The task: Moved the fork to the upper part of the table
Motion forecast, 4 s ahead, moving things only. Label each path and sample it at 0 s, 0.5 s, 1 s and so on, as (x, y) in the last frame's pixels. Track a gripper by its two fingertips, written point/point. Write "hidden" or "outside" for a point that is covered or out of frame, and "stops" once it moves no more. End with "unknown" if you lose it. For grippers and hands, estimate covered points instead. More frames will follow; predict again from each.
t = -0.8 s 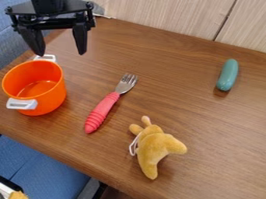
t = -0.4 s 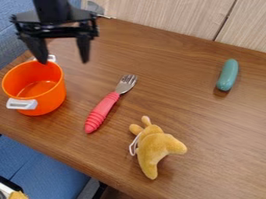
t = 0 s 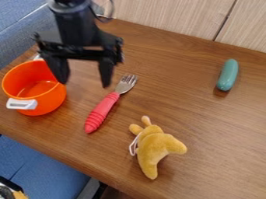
fork with pink handle: (110, 103) (110, 103) (108, 103) (105, 102) (107, 79) (147, 49) (180, 42) (186, 51) (187, 52)
black robot gripper: (63, 84)/(106, 87) (75, 106)/(114, 113) (86, 112)/(112, 118) (90, 112)/(109, 117) (92, 91)/(112, 95) (134, 60)/(154, 62) (168, 53)/(187, 54) (174, 62)/(192, 63) (169, 64)/(195, 66)

